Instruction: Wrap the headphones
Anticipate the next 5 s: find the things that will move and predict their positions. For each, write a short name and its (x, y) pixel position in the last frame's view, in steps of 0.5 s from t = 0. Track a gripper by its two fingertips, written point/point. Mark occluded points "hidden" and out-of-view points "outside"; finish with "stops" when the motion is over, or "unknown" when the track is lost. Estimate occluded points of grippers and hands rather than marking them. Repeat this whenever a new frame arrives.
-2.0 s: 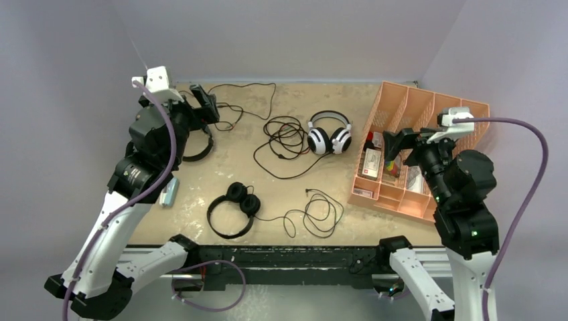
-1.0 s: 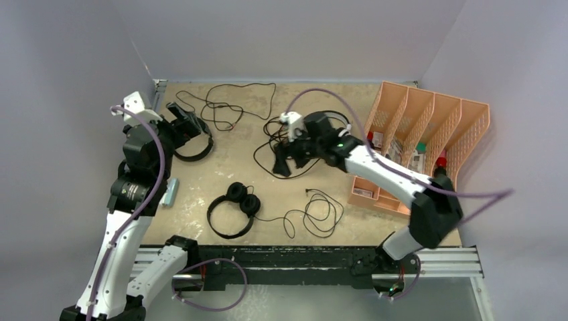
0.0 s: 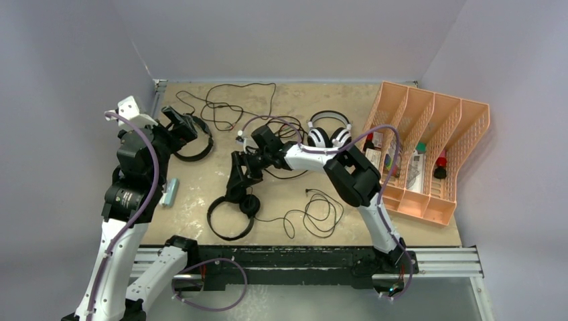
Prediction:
black wired headphones: (234, 211) (239, 202) (244, 193) (275, 146) (282, 134) (282, 136) (277, 141) (262, 140) (252, 120) (244, 95) (247, 81)
robot's left gripper: (161, 130)/(190, 116) (168, 129)/(196, 117) (181, 127)/(208, 116) (229, 131)/(248, 120) (252, 143)/(265, 137) (251, 140)/(258, 138) (249, 145)/(250, 145) (234, 139)/(236, 139) (217, 135)/(219, 134) (209, 103)/(210, 102) (213, 89)/(214, 88)
robot's right gripper: (228, 188)/(240, 188) (229, 192)/(238, 193) (245, 174)/(248, 175) (294, 117)/(296, 119) (295, 113)/(297, 115) (296, 116)/(299, 118) (295, 124)/(298, 123) (291, 130)/(301, 124) (302, 149)/(318, 139) (278, 172)/(287, 153) (278, 165)/(290, 147)

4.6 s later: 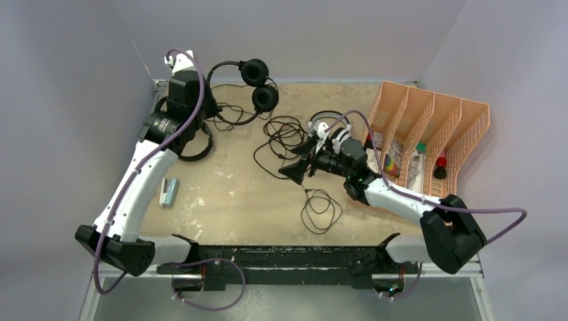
black wired headphones: (245, 91) (248, 77) (251, 63) (255, 49) (269, 98) (271, 147) (270, 157) (270, 146) (278, 139) (276, 121) (271, 100)
robot's left gripper: (212, 100)/(214, 100) (212, 81)/(213, 80) (212, 63)/(213, 62) (231, 55)/(232, 54) (253, 92)/(254, 93) (249, 138)/(251, 139) (231, 138)/(233, 139) (227, 129)/(228, 130) (238, 127)/(240, 127) (235, 119)/(237, 119) (233, 102)/(235, 102)
robot's right gripper: (278, 169)/(289, 151) (276, 166)/(288, 147) (273, 156)/(278, 147) (266, 163)/(266, 162) (297, 146)/(297, 146) (305, 128)/(305, 128) (298, 141)/(298, 141) (286, 137)/(286, 137) (264, 132)/(264, 133) (265, 150)/(265, 150) (265, 162)/(265, 162)

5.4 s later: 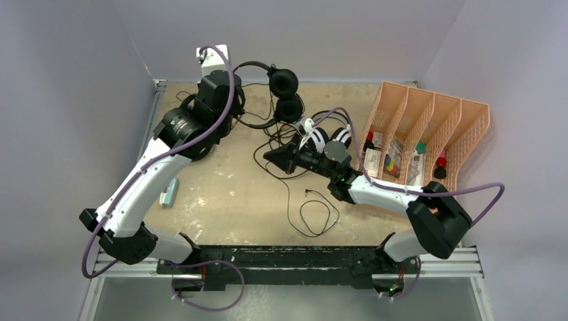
black wired headphones: (270, 94) (267, 87) (262, 78) (260, 73) (259, 71) (264, 88) (270, 168) (270, 173) (272, 167) (274, 151) (274, 124)
robot's left gripper: (229, 96)/(231, 95) (228, 91)/(230, 91) (220, 82)/(222, 82) (217, 77)/(219, 76) (215, 74)/(217, 74) (225, 83)/(226, 83) (245, 142)/(246, 143) (241, 147)/(242, 148) (243, 145)/(244, 146) (239, 140)/(241, 141) (238, 120)/(239, 120)
robot's right gripper: (263, 155)/(263, 155) (263, 153)/(265, 152) (263, 164)/(265, 162) (275, 183)/(275, 183) (286, 201)/(286, 201) (301, 181)/(301, 181) (317, 150)/(317, 150) (324, 136)/(324, 136) (318, 128)/(318, 128) (297, 139)/(297, 139) (273, 154)/(273, 154)

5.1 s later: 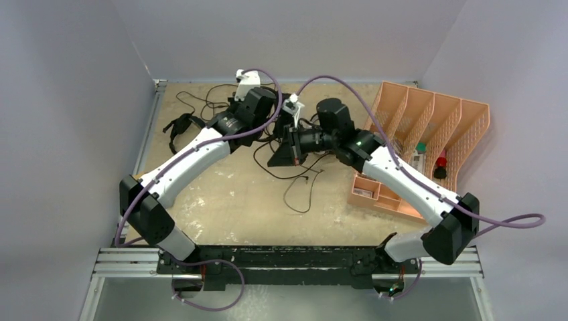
black wired headphones: (273, 115) (272, 97) (270, 86) (273, 81) (273, 99) (273, 144) (273, 166) (272, 159) (272, 139) (269, 113) (271, 96)
robot's left gripper: (237, 113)/(239, 113) (236, 98)/(237, 98) (233, 91)/(235, 90) (244, 85)/(245, 84) (249, 95)/(250, 95) (257, 133)/(258, 134) (250, 149)/(251, 150) (240, 143)/(241, 144) (243, 130)/(244, 131) (233, 117)/(234, 116) (236, 99)/(238, 99)
robot's right gripper: (268, 164)/(268, 164) (269, 176)/(269, 176) (270, 174)/(270, 174) (266, 190)/(266, 190) (296, 173)/(296, 173) (309, 143)/(309, 143) (310, 133)/(310, 133) (301, 138)/(301, 138) (279, 150)/(279, 150) (268, 170)/(268, 170) (272, 179)/(272, 179)

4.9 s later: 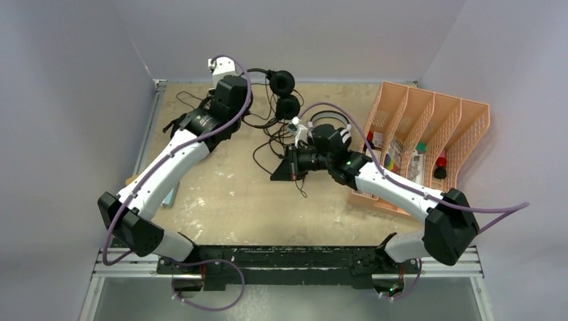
black wired headphones: (271, 98) (271, 89) (269, 83) (280, 102) (276, 140) (275, 172) (278, 175) (285, 155) (290, 130) (289, 112) (289, 117)
robot's left gripper: (235, 103)/(236, 102) (238, 95)/(239, 94) (238, 90)/(240, 89) (256, 95)/(257, 95) (255, 118)/(256, 119) (257, 152)/(258, 153) (254, 154)/(255, 155) (255, 142)/(256, 142) (262, 128)/(264, 128) (260, 120)/(261, 120) (263, 133)/(264, 133)
robot's right gripper: (271, 178)/(271, 178) (273, 182)/(273, 182) (281, 185)/(281, 185) (288, 177)/(288, 177) (307, 162)/(307, 162) (310, 155)/(310, 155) (310, 156)/(310, 156) (291, 162)/(291, 162) (290, 162)/(290, 162) (296, 159)/(296, 159) (299, 166)/(299, 166)

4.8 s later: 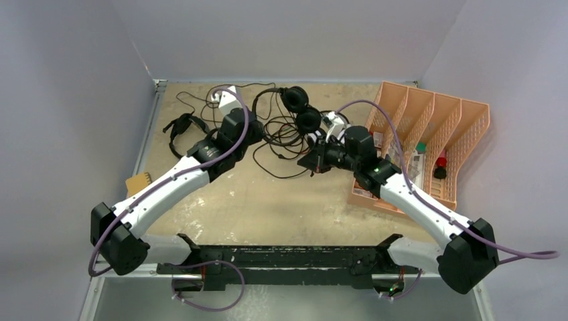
black wired headphones: (288, 114) (291, 122) (293, 129) (295, 126) (295, 126) (295, 130) (296, 132) (294, 134) (293, 136) (292, 138) (289, 146)
robot's left gripper: (260, 124)/(261, 124) (267, 135)/(268, 135) (270, 140)/(272, 140) (270, 132)/(271, 131) (269, 133)/(270, 133) (266, 137)/(268, 136) (267, 140)/(268, 139) (264, 142)/(265, 142) stops
robot's right gripper: (298, 162)/(298, 162) (299, 166)/(299, 166) (299, 162)/(299, 162) (303, 158)/(303, 157) (297, 164)/(299, 161) (295, 167)/(300, 161) (295, 172)/(304, 160) (301, 180)/(311, 168) (303, 177)/(307, 173) (303, 172)/(303, 172) (304, 170)/(304, 170)

